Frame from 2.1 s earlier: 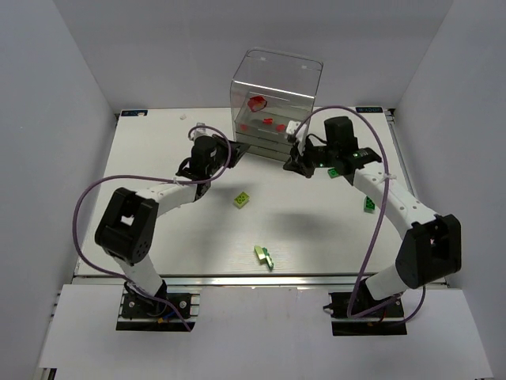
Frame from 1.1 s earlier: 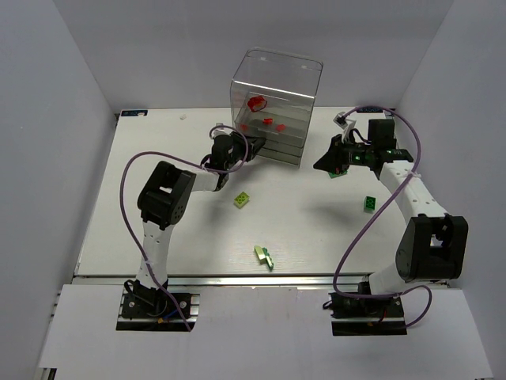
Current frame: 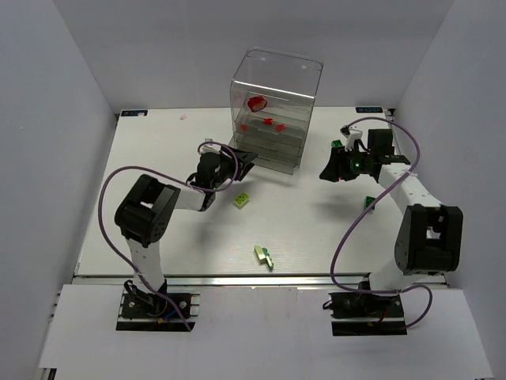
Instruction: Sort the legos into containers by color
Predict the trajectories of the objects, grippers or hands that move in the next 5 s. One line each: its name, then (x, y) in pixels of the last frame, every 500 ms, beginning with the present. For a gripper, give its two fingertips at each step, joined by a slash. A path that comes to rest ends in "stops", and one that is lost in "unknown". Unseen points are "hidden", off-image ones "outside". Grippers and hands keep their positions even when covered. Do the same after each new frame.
lime sloped lego brick: (260, 253) (260, 253) (260, 253) (260, 253) (260, 253) hidden hidden (258, 250) (251, 227) (237, 188) (238, 192)
robot's left gripper: (253, 164)/(257, 154) (239, 175)/(241, 172) (213, 205)/(226, 194) (200, 207)/(217, 195) (194, 217)/(209, 204) (192, 221)/(207, 206) (192, 221)/(206, 206) (195, 220)/(209, 205) (217, 225)/(227, 211) (230, 219)/(238, 206) (233, 206)/(241, 195)
robot's right gripper: (320, 176)/(330, 174) (326, 180)/(335, 171) (303, 229)/(301, 207) (270, 234)/(281, 217) (275, 267)/(285, 249) (269, 272)/(279, 254) (266, 269)/(275, 254) (270, 260)/(272, 258) (263, 228)/(264, 225) (247, 196)/(248, 193) (248, 201)/(249, 198)

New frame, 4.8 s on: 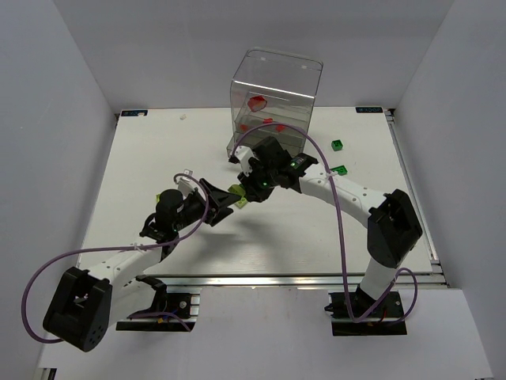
lime sloped lego brick: (237, 191) (238, 192) (239, 195) (238, 198) (249, 167) (259, 139) (270, 153) stops
long green lego plate: hidden hidden hidden (256, 190) (286, 204) hidden hidden hidden (296, 213) stops
robot's left gripper: (233, 209)/(240, 197) (235, 203)/(242, 194) (238, 198)/(242, 194) (234, 201)/(239, 196) (243, 168)/(249, 164) (254, 139)/(260, 134) (256, 133)/(264, 127) (236, 171)/(248, 169) (234, 202)/(249, 208) (230, 191)/(244, 199) (237, 195)/(245, 198)
robot's right gripper: (248, 199)/(249, 196) (248, 201)/(249, 199) (250, 206)/(252, 203) (264, 195)/(266, 193) (292, 210)/(294, 208) (303, 215)/(305, 210) (299, 224)/(307, 207) (288, 211)/(291, 196) (284, 212)/(289, 191) (287, 208)/(294, 186) (289, 206)/(296, 185)

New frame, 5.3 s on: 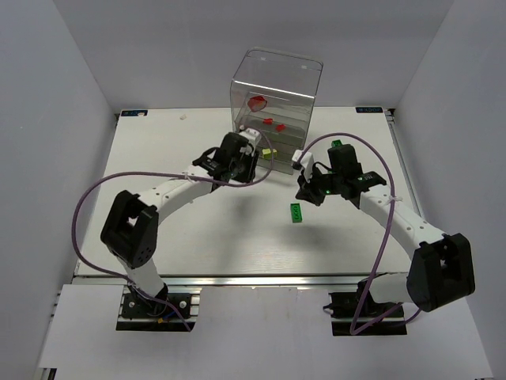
small lime lego brick: hidden hidden (161, 198) (161, 198) hidden hidden (163, 196) (193, 164) (231, 133) (241, 129) (244, 133)
robot's left gripper: (245, 172)/(253, 175) (255, 131)/(264, 131) (249, 134)/(257, 133) (191, 166)/(209, 154) (162, 215)/(180, 198) (154, 211)/(171, 198) (158, 200)/(167, 193) (190, 167)/(199, 160) (233, 122)/(240, 116) (237, 130)/(245, 124) (239, 133)/(248, 125)
robot's right gripper: (295, 196)/(295, 196) (298, 192)/(298, 192) (294, 201)/(301, 188) (287, 201)/(290, 189) (277, 202)/(282, 188) (278, 202)/(283, 189) (279, 203)/(284, 189) (284, 194)/(284, 194) (291, 187)/(291, 187) (294, 185)/(294, 185) (290, 191)/(297, 181)

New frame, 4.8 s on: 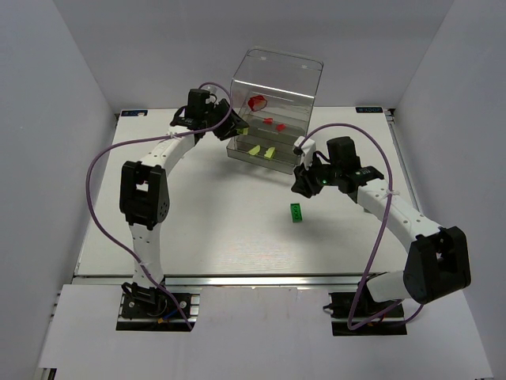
clear middle drawer: (268, 146) (268, 146) (268, 146) (268, 146) (270, 142) (272, 135) (273, 132) stops
clear bottom drawer: (272, 142) (272, 142) (272, 142) (272, 142) (272, 142) (273, 142) (273, 142) (273, 142) (273, 141) (271, 147) (268, 157)
lime sloped lego brick: (270, 153) (270, 153) (270, 153) hidden hidden hidden (277, 136) stops
lime studded lego brick: (254, 150) (253, 150) (253, 150) hidden hidden hidden (262, 135) stops
small lime lego brick: (243, 131) (245, 135) (243, 136) (242, 136) (245, 129) (249, 120) (251, 116) stops
robot's left gripper: (239, 132)/(247, 125) (239, 134)/(248, 126) (226, 148)/(233, 144) (206, 188)/(221, 179) (202, 196)/(216, 186) (205, 202)/(216, 190) (223, 192)/(225, 191) (253, 163)/(256, 156) (264, 153)/(267, 147) (267, 149)/(267, 148) (255, 175)/(256, 171)
robot's right gripper: (292, 189)/(297, 182) (289, 192)/(297, 181) (285, 189)/(285, 189) (267, 170)/(267, 170) (276, 157)/(276, 157) (278, 150)/(278, 150) (273, 175)/(278, 160) (296, 183)/(296, 183) (309, 175)/(309, 175) (313, 176)/(313, 176) (311, 184)/(317, 179)

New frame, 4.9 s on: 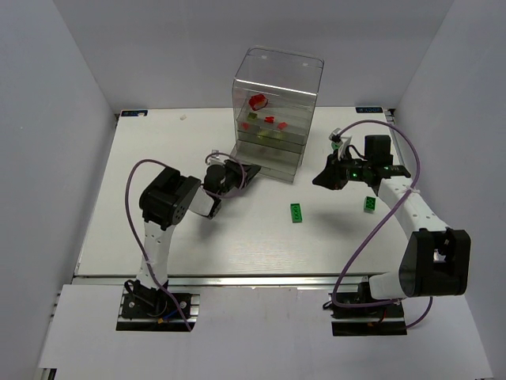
short green lego brick: (369, 204) (369, 204) (369, 204) (369, 204) (369, 204) (369, 203) (337, 179) (296, 154) (280, 164) (278, 171) (278, 171)
robot's left gripper: (259, 167)/(259, 166) (253, 177)/(258, 166) (233, 182)/(233, 182) (230, 194)/(246, 187) (244, 203)/(266, 197) (256, 201)/(278, 198) (270, 206)/(293, 208) (249, 214)/(272, 212) (268, 213)/(283, 212) (287, 206)/(306, 206) (289, 209)/(307, 209)
robot's right gripper: (313, 181)/(314, 179) (317, 185)/(328, 179) (323, 187)/(332, 179) (349, 189)/(370, 185) (359, 208)/(382, 210) (366, 206)/(375, 207) (338, 183)/(344, 178) (294, 160)/(298, 153) (285, 163)/(293, 150) (324, 162)/(325, 161) (336, 176)/(340, 174)

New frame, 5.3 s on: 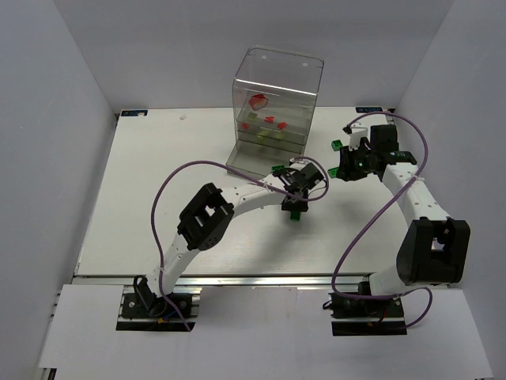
long green lego plate: (296, 212) (283, 201) (256, 166) (259, 167) stops
long green lego brick: (338, 171) (338, 171) (338, 171) hidden (338, 171) (338, 171) (338, 171) (336, 171) (304, 165) (254, 153) (240, 165)
robot's left gripper: (291, 210)/(300, 210) (279, 195)/(288, 196) (251, 164)/(258, 159) (248, 157)/(260, 145) (248, 150)/(255, 146) (215, 186)/(230, 181) (211, 195)/(226, 188) (212, 197)/(227, 190) (212, 202)/(227, 194) (206, 202)/(220, 194) (206, 204)/(220, 195)
robot's right gripper: (337, 175)/(342, 174) (332, 182)/(335, 181) (332, 192)/(333, 191) (326, 197)/(341, 188) (329, 168)/(338, 154) (339, 172)/(332, 154) (342, 180)/(335, 165) (341, 180)/(338, 173) (296, 168)/(296, 159) (252, 159)/(254, 152) (250, 155)/(252, 151)

